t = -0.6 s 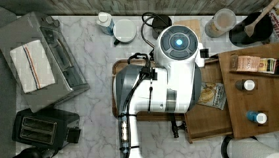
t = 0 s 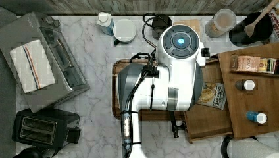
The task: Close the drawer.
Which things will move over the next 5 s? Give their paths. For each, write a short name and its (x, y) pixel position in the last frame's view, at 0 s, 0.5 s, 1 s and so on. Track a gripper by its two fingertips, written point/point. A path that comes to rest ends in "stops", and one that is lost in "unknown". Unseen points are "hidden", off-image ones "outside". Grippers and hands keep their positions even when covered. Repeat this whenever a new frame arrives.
wooden drawer with black handle: (201, 100) (201, 100) (201, 100) (201, 100) (201, 100) (201, 100) (201, 100) (201, 100) (203, 100) (209, 98) (214, 98)
bag of chips: (208, 94) (208, 94) (208, 94) (208, 94) (208, 94) (208, 94) (208, 94) (208, 94) (210, 93) (216, 92) (220, 91)
gripper: (168, 68)/(164, 66) (160, 63)/(156, 61) (135, 97)/(132, 97) (133, 109)/(129, 109) (136, 103)/(133, 103) (143, 104)/(140, 104) (155, 102)/(152, 103) (163, 106)/(160, 107) (172, 113)/(168, 114) (176, 108)/(173, 110) (180, 104)/(177, 106)

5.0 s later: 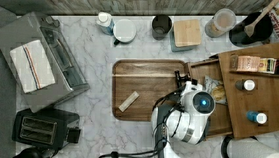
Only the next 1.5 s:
wooden drawer with black handle: (214, 98) (222, 96) (230, 94) (237, 93)
gripper: (180, 104)/(177, 106) (198, 96)/(195, 98) (205, 94)/(203, 95) (208, 92)/(206, 94)

